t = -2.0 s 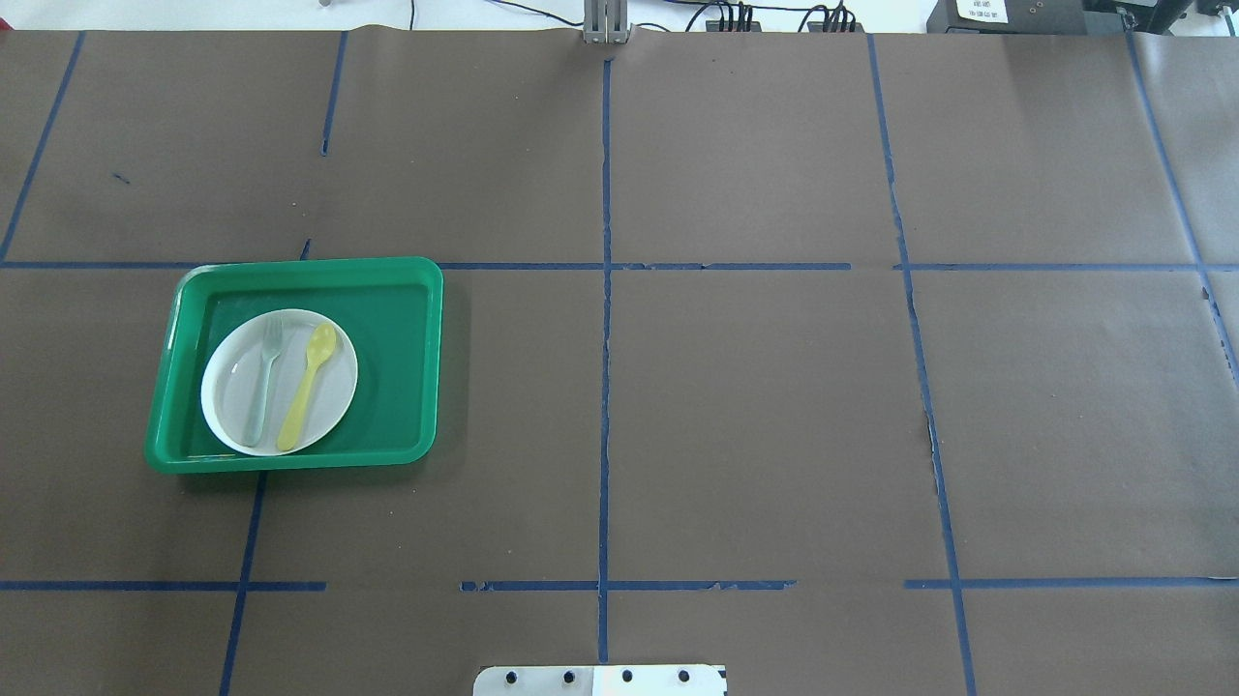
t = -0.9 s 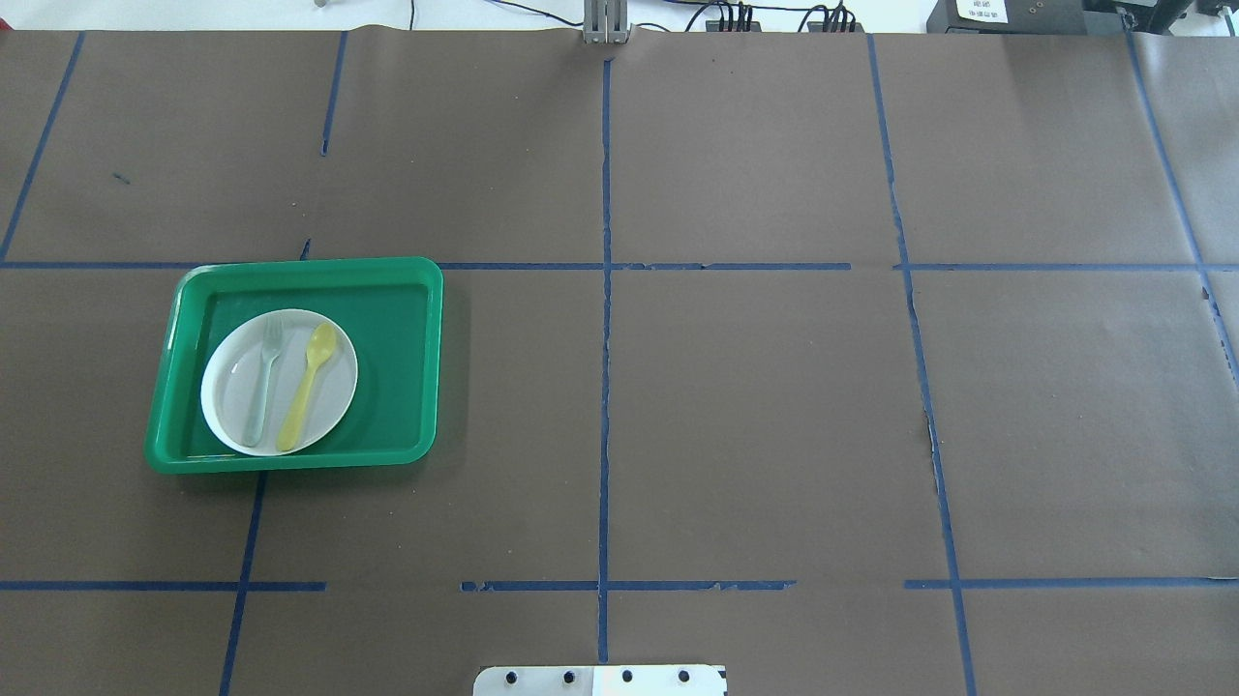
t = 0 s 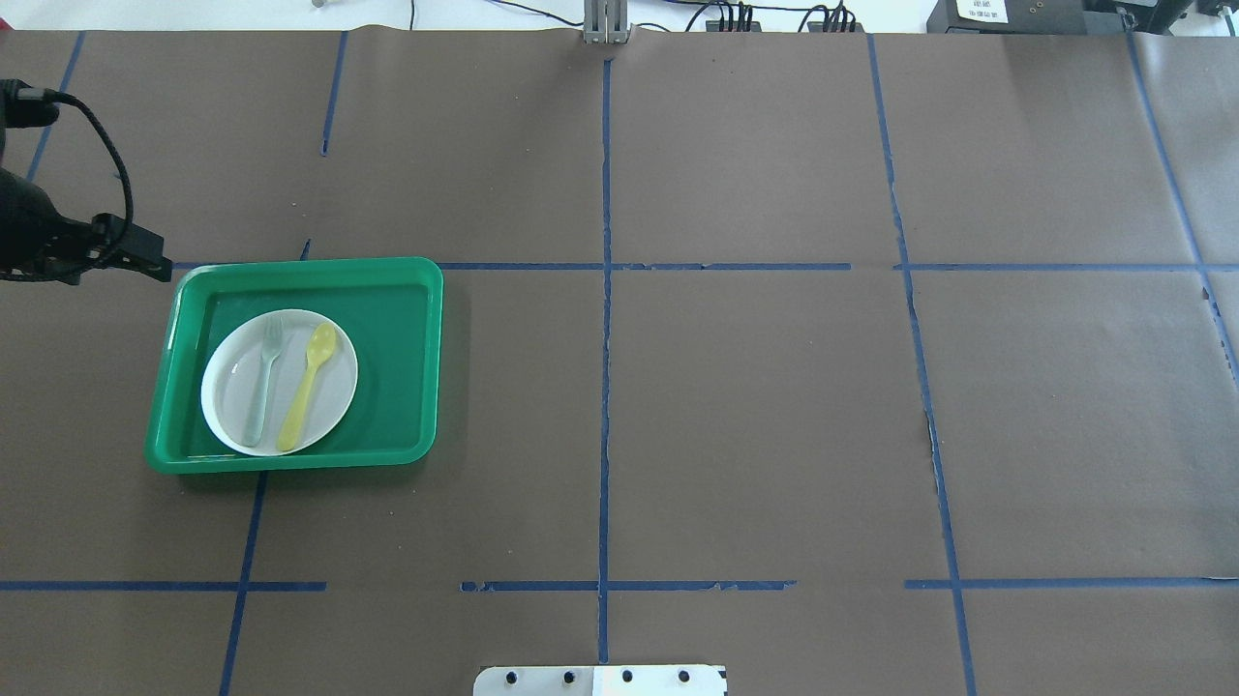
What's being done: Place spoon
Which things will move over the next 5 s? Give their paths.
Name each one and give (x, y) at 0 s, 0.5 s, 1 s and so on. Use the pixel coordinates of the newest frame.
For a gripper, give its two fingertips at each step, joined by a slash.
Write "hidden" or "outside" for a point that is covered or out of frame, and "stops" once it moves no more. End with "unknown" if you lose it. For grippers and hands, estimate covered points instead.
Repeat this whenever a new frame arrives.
yellow plastic spoon: (308, 383) (308, 383) (308, 383) (308, 383) (308, 383) (308, 383) (308, 383) (308, 383) (307, 382) (303, 379) (287, 356)
robot's left gripper: (82, 276)/(168, 275) (187, 321)/(266, 317) (242, 356)/(309, 355) (268, 365)/(329, 365) (281, 368)/(333, 369) (282, 372)/(329, 372) (285, 380)/(332, 381) (289, 384)/(330, 385) (302, 386)/(319, 386) (303, 383)/(315, 383) (278, 358)/(291, 359)

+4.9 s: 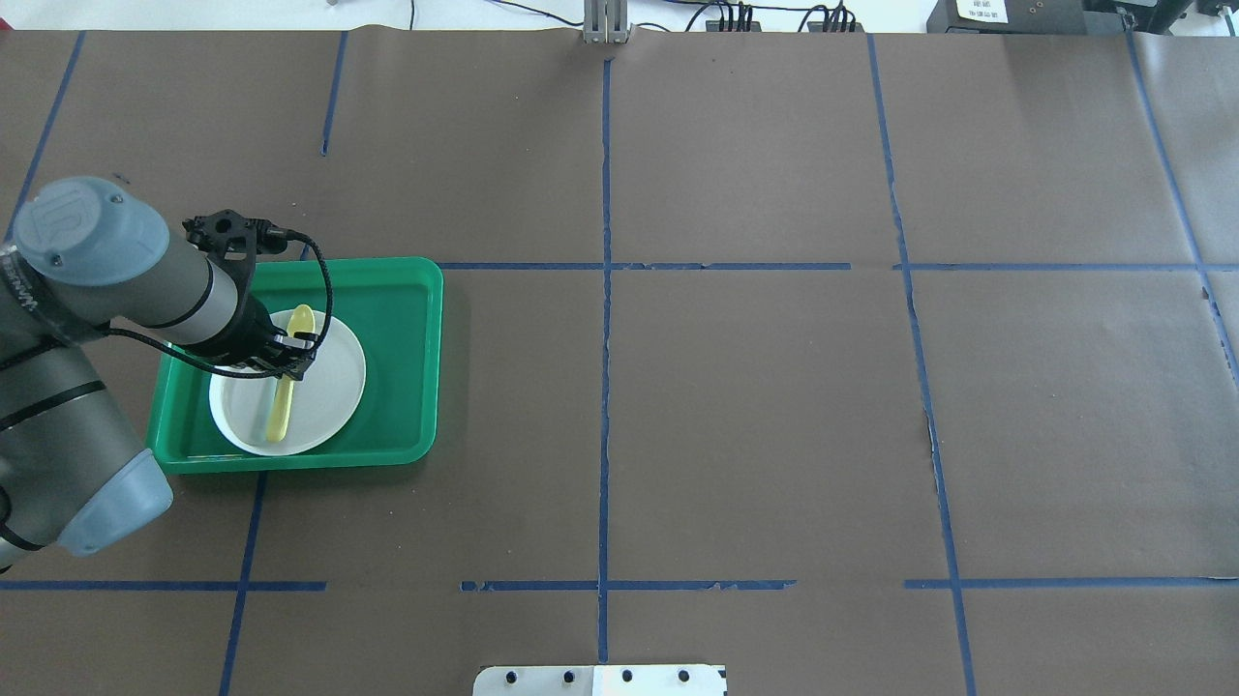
yellow plastic spoon: (290, 369) (291, 332) (364, 338) (383, 352) (387, 361) (390, 369) stops
robot's left gripper: (288, 371)/(300, 372) (285, 332)/(299, 333) (356, 342)/(369, 341) (378, 354)/(390, 354) (387, 373)/(399, 373) (383, 374)/(395, 374) (359, 367)/(398, 366) (336, 349)/(406, 347) (278, 268)/(358, 264) (83, 118)/(180, 129) outside

